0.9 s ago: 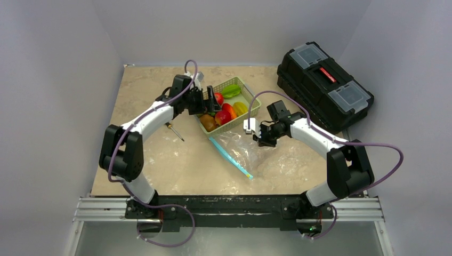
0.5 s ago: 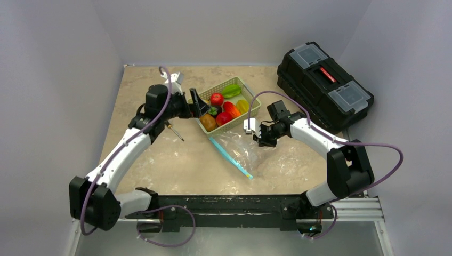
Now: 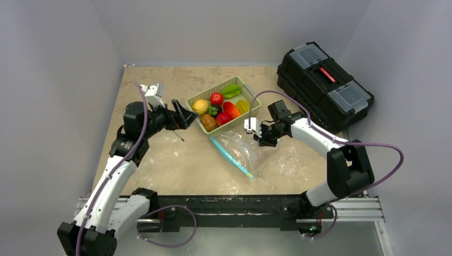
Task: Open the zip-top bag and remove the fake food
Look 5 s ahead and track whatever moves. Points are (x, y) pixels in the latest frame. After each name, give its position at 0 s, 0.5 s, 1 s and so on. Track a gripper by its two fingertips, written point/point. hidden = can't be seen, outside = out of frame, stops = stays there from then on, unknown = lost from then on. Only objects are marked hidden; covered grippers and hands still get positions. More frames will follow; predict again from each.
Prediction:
clear zip-top bag with blue zipper: (245, 149) (246, 149) (246, 149) (246, 149) (246, 149) (246, 149) (246, 149) (249, 147) (255, 143) (262, 140) (264, 138)
robot's left gripper: (181, 114)/(197, 114) (172, 128)/(191, 133) (168, 134)/(187, 140) (168, 134)/(187, 140) (168, 134)/(187, 140) (168, 134)/(187, 140) (168, 134)/(187, 140) (168, 134)/(187, 140) (167, 134)/(187, 140) (166, 134)/(186, 141) (161, 128)/(181, 135)
robot's right gripper: (259, 145)/(259, 145) (260, 145)/(260, 144) (260, 145)/(260, 144) (260, 145)/(260, 144) (260, 145)/(260, 144) (260, 145)/(260, 144) (260, 145)/(260, 144) (261, 144)/(261, 144) (270, 135)/(270, 135) (277, 138)/(281, 127) (278, 121)/(292, 102)

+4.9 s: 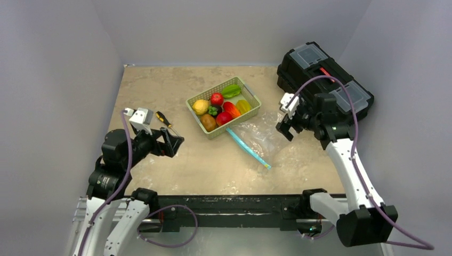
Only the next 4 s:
robot's right gripper: (277, 129)/(289, 109) (273, 111)/(289, 91) (268, 113)/(279, 91) (268, 110)/(281, 91) (269, 107)/(284, 91) (273, 105)/(290, 91) (276, 103)/(294, 89) stops

